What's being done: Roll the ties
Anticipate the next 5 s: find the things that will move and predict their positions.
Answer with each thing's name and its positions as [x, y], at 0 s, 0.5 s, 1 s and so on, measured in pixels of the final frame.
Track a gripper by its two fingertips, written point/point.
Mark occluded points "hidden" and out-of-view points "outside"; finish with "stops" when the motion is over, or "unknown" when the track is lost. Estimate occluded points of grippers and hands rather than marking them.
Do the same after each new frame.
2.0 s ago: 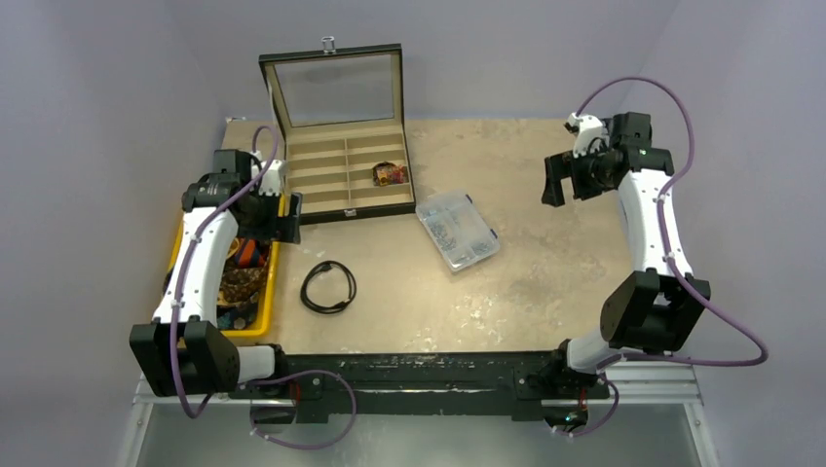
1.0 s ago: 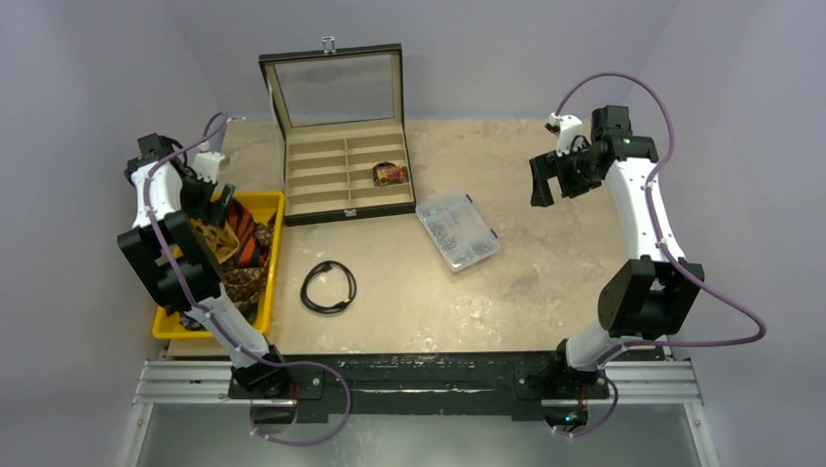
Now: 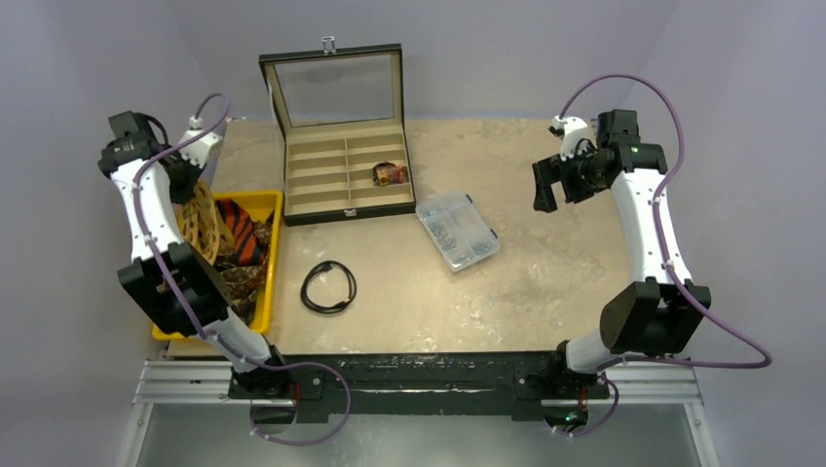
yellow patterned tie: [204, 224] [214, 168] [289, 148] [311, 198] [344, 248] [424, 281] [480, 306] [481, 303] [484, 286] [422, 236] [414, 234]
clear plastic parts box: [458, 232] [458, 232] [457, 229] [453, 214] [448, 186] [448, 173] stops
robot's left gripper: [189, 199]/[189, 199] [157, 113]/[157, 113] [247, 122]/[247, 122] [284, 181]/[284, 181] [324, 204]/[324, 204] [440, 203]/[441, 215] [385, 263]/[384, 295] [410, 315]/[396, 348] [413, 265]/[413, 265] [299, 213]/[299, 213] [288, 221]/[288, 221]
robot's right gripper: [536, 205]/[567, 192] [533, 203]/[563, 191] [506, 228]/[527, 212] [453, 291]/[454, 282] [453, 225]/[461, 213] [535, 214]/[562, 199] [537, 261]/[559, 253] [529, 262]/[550, 257] [536, 260]/[557, 252] [507, 268]/[527, 249] [468, 303]/[477, 283]

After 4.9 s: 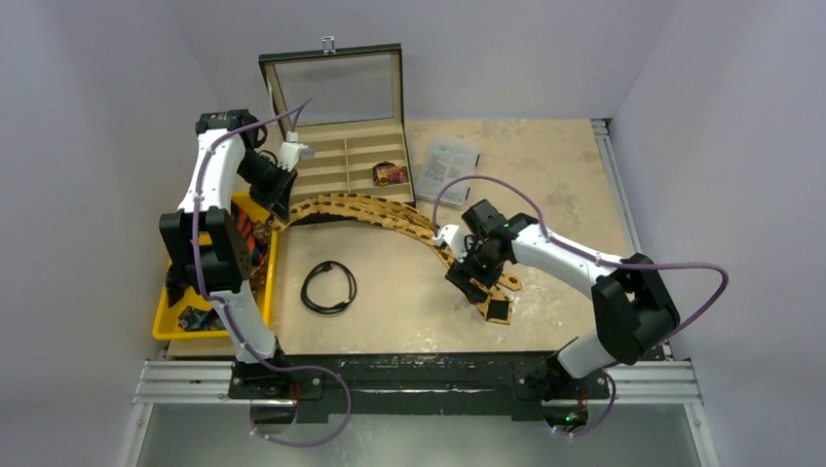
yellow patterned tie: [412, 232] [435, 247] [462, 266] [482, 267] stops
robot's left gripper: [289, 222]/[289, 222] [298, 213]/[298, 213] [335, 257]/[335, 257] [335, 263]/[341, 270] [375, 268]/[375, 285] [383, 270]/[383, 289] [382, 272]/[381, 288] [379, 276]/[378, 288] [370, 275]/[370, 275] [351, 266]/[351, 266] [343, 271]/[343, 271]
robot's right gripper: [470, 299]/[481, 279] [496, 294]/[496, 294] [586, 297]/[586, 297] [587, 273]/[596, 251] [566, 239]/[580, 232] [570, 236]/[583, 233] [577, 239]/[577, 239] [583, 237]/[583, 237] [580, 249]/[580, 249] [569, 255]/[569, 255] [563, 259]/[576, 257]

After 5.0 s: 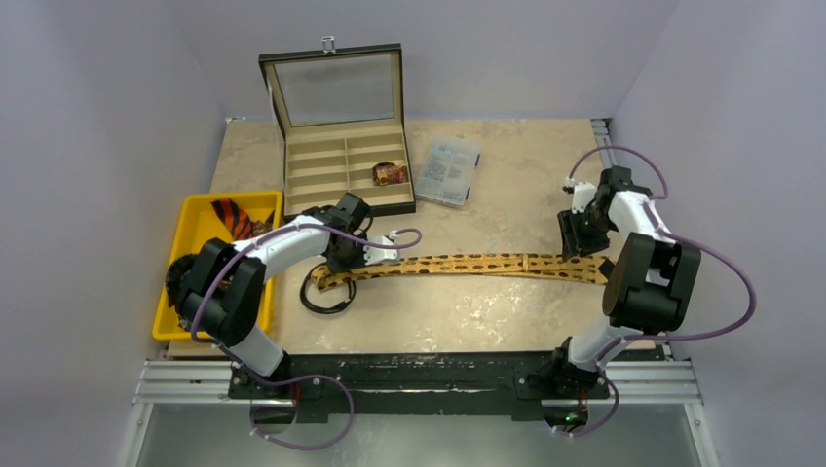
yellow patterned tie: [480, 266] [480, 266] [506, 268] [510, 268] [510, 268] [511, 268] [515, 268] [521, 268] [530, 268] [538, 267] [541, 267]
robot's left gripper: [343, 270]/[343, 272] [350, 243]/[356, 276] [365, 224]/[379, 258] [368, 224]/[386, 256] [371, 241]/[385, 273] [366, 256]/[376, 284] [375, 273]/[372, 304] [381, 265]/[379, 274] [396, 263]/[391, 282] [387, 232]/[392, 262] [384, 241]/[395, 268]
robot's right gripper: [564, 258]/[577, 256] [566, 274]/[577, 272] [616, 272]/[629, 270] [598, 234]/[630, 218] [505, 263]/[510, 230] [492, 283]/[489, 254] [493, 279]/[491, 260] [499, 277]/[498, 267] [515, 277]/[515, 268] [532, 279]/[533, 270] [530, 288]/[533, 257]

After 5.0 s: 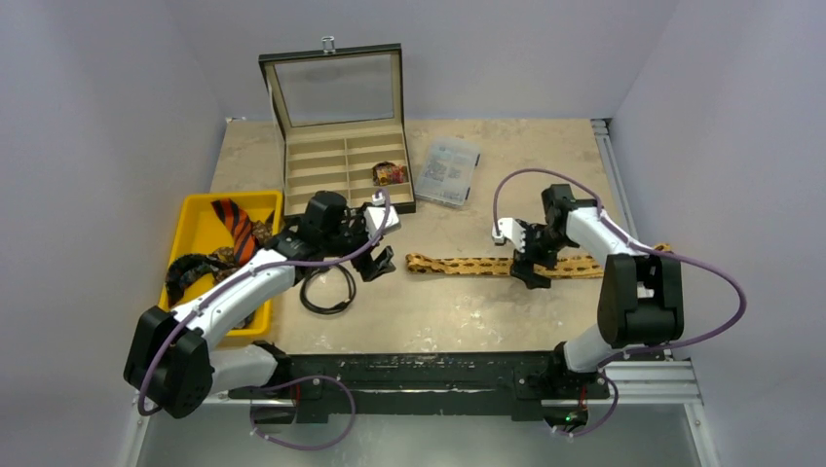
robot's left gripper: [383, 240]/[395, 267] [369, 236]/[384, 259] [367, 238]/[381, 258] [371, 247]/[382, 268] [384, 252]/[391, 274] [399, 247]/[404, 270] [404, 250]/[409, 273] [408, 256]/[411, 272] [413, 262]/[415, 277] stops
robot's right gripper: [526, 287]/[528, 255] [471, 273]/[471, 248] [466, 272]/[466, 262] [467, 282]/[466, 256] [465, 232]/[470, 227] [449, 253]/[451, 253] [446, 249]/[449, 249] [431, 263]/[433, 262] [431, 273]/[432, 273] stops

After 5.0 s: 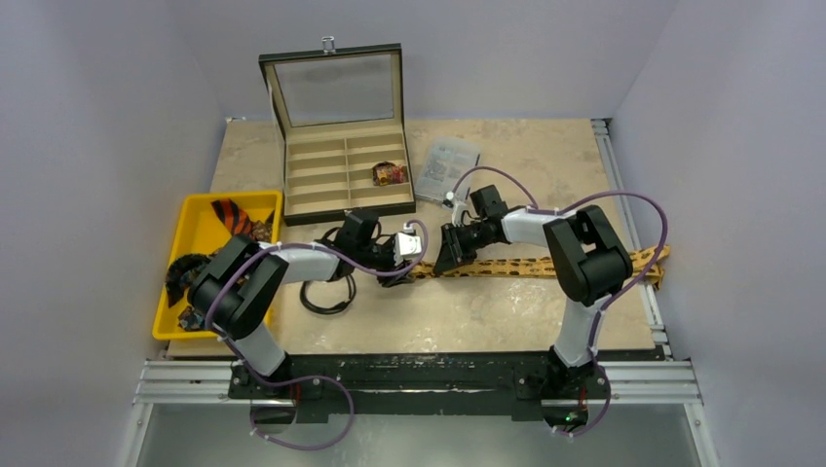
robot's left gripper: [412, 266]/[414, 280] [417, 270]/[418, 279] [435, 263]/[436, 272] [432, 266]/[433, 275] [433, 268]/[435, 277] [434, 267]/[435, 276] [434, 267]/[434, 289] [432, 268]/[432, 291] [424, 274]/[426, 289] [441, 268]/[442, 277] [442, 270]/[443, 279]

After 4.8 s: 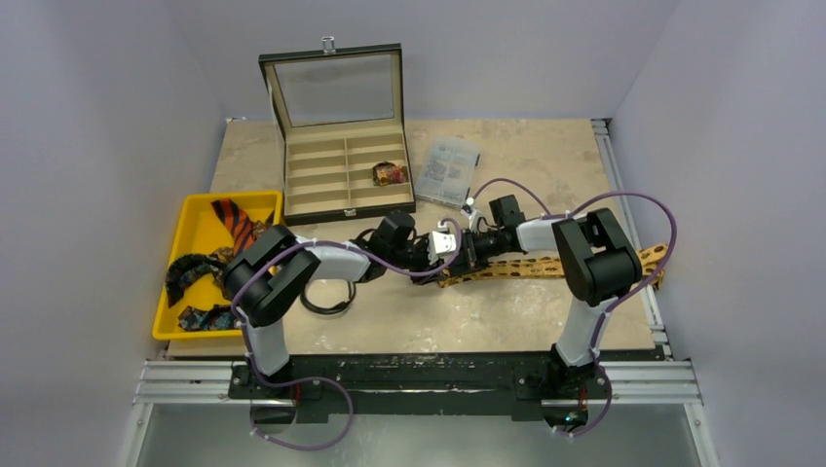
robot's left gripper: [444, 268]/[446, 278] [424, 259]/[431, 283] [425, 269]/[436, 290] [432, 271]/[435, 280] [436, 267]/[439, 281] [418, 261]/[423, 279] [419, 270]/[423, 286] [424, 274]/[427, 283] [438, 270]/[440, 279] stops

